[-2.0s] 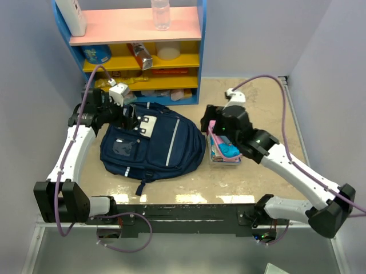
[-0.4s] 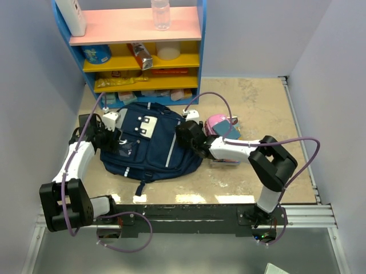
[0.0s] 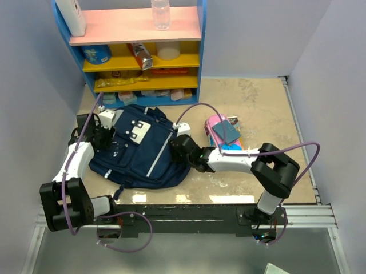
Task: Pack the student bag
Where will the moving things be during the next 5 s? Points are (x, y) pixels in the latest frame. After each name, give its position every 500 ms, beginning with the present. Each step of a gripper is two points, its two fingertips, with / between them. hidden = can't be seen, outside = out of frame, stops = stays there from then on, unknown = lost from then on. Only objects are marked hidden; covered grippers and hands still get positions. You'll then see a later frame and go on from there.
navy blue backpack: (141, 148) (135, 157) (137, 159) (138, 159) (138, 159) (142, 159) (146, 155) (149, 153) (149, 153) (149, 153) (152, 151)
robot's left gripper: (100, 138)/(111, 142) (105, 129)/(118, 136) (123, 133)/(134, 143) (135, 134)/(145, 144) (136, 133)/(146, 144) (143, 136)/(152, 147) (152, 129)/(161, 140) (156, 122)/(164, 133) (149, 130)/(158, 142) (148, 138)/(157, 151) (158, 136)/(164, 150)
robot's right gripper: (170, 154)/(179, 151) (155, 167)/(168, 161) (163, 153)/(174, 151) (166, 148)/(175, 148) (168, 148)/(171, 148) (178, 155)/(178, 155) (183, 160)/(184, 160) (174, 163)/(184, 161) (180, 159)/(189, 152) (179, 164)/(185, 154) (179, 159)/(185, 153)

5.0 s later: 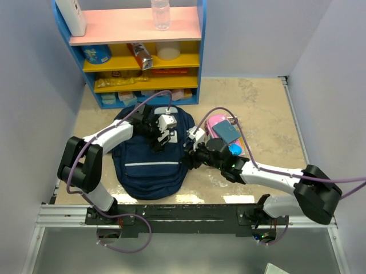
robot's left gripper: (158, 136)/(164, 150) (166, 146)/(166, 146) (160, 144)/(160, 144) (158, 143)/(158, 143) (158, 142)/(158, 142) (156, 141)/(156, 141) stops
robot's right gripper: (179, 159)/(185, 153) (185, 162)/(189, 159) (182, 163)/(186, 161) (179, 161)/(185, 159) (179, 158)/(183, 157) (174, 159)/(177, 158) (170, 161)/(171, 161) (174, 161)/(181, 157) (183, 163)/(188, 156) (180, 168)/(182, 162) (178, 166)/(179, 164)

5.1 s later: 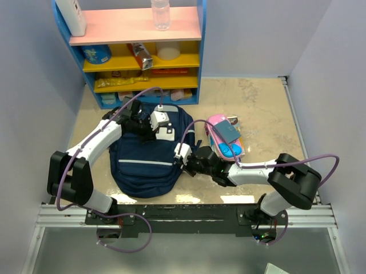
navy blue backpack: (150, 149) (150, 152) (148, 159) (153, 140) (155, 136) (155, 136) (159, 137) (164, 139) stops
robot's left gripper: (157, 139)/(157, 139) (158, 138)/(158, 138) (158, 130)/(158, 130) (118, 120)/(124, 124) (126, 153)/(128, 156) (123, 153)/(125, 156) (133, 155)/(135, 158) (135, 156)/(135, 157) (134, 155)/(134, 155) (127, 145)/(129, 148) (147, 130)/(149, 136)
robot's right gripper: (178, 165)/(178, 165) (174, 174)/(174, 174) (161, 191)/(161, 191) (181, 162)/(181, 162) (182, 159)/(182, 159) (182, 158)/(182, 158) (174, 167)/(174, 167) (155, 171)/(155, 171) (140, 167)/(140, 167) (142, 159)/(154, 151) (218, 113)/(234, 116)

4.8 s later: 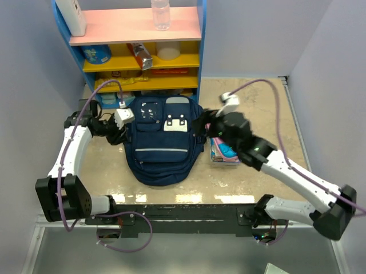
teal wallet: hidden (226, 132) (228, 129) (225, 129) (226, 129) (227, 132) (225, 136) (224, 138) (207, 141) (191, 143) (184, 147)
robot's left gripper: (128, 134)/(130, 139) (155, 129)/(156, 134) (155, 138)/(157, 144) (153, 141)/(155, 147) (151, 141)/(153, 147) (155, 151)/(157, 168) (156, 147)/(159, 163) (158, 150)/(158, 150) (158, 143)/(158, 143) (162, 134)/(162, 134) (162, 135)/(162, 135)
robot's right gripper: (191, 122)/(207, 121) (223, 127)/(239, 134) (224, 132)/(239, 140) (227, 132)/(234, 136) (232, 133)/(232, 133) (232, 133)/(232, 133) (231, 138)/(231, 138) (229, 138)/(229, 138) (213, 139)/(213, 139) (198, 142)/(198, 142) (189, 151)/(189, 151)

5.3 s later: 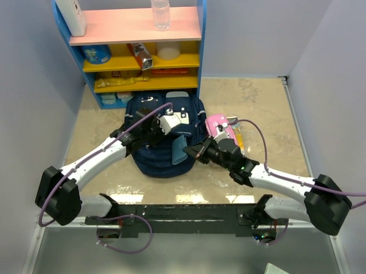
navy blue backpack: (165, 133) (165, 134) (166, 135) (164, 137) (163, 139) (163, 141) stops
robot's left gripper: (163, 135)/(163, 135) (165, 139)/(165, 139) (166, 144)/(166, 144) (166, 146)/(166, 146) (164, 145)/(164, 145) (164, 135)/(168, 155) (137, 138)/(140, 146) (132, 142)/(136, 151) (132, 141)/(135, 151) (132, 140)/(135, 150) (132, 139)/(137, 153)
robot's right gripper: (184, 149)/(184, 149) (178, 151)/(178, 151) (184, 161)/(184, 161) (170, 144)/(170, 144) (165, 146)/(177, 152) (171, 152)/(177, 152) (150, 166)/(157, 162) (145, 175)/(155, 168) (147, 174)/(153, 170) (150, 174)/(150, 174) (149, 165)/(149, 165)

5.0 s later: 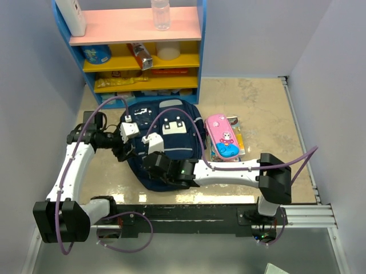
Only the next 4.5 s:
navy blue backpack: (162, 144) (162, 145) (163, 145) (163, 145) (161, 145) (159, 145) (153, 147) stops
robot's left gripper: (133, 139)/(137, 154) (139, 153)/(141, 170) (147, 153)/(147, 169) (149, 163)/(149, 167) (149, 162)/(148, 167) (143, 161)/(142, 166) (135, 162)/(134, 166) (136, 147)/(133, 165) (158, 153)/(157, 166) (162, 158)/(162, 169)
robot's right gripper: (149, 165)/(149, 165) (151, 168)/(151, 168) (153, 168)/(153, 168) (154, 167)/(154, 167) (169, 158)/(169, 158) (181, 159)/(181, 159) (194, 152)/(194, 152) (190, 153)/(196, 152) (181, 167)/(194, 160) (183, 166)/(195, 160)

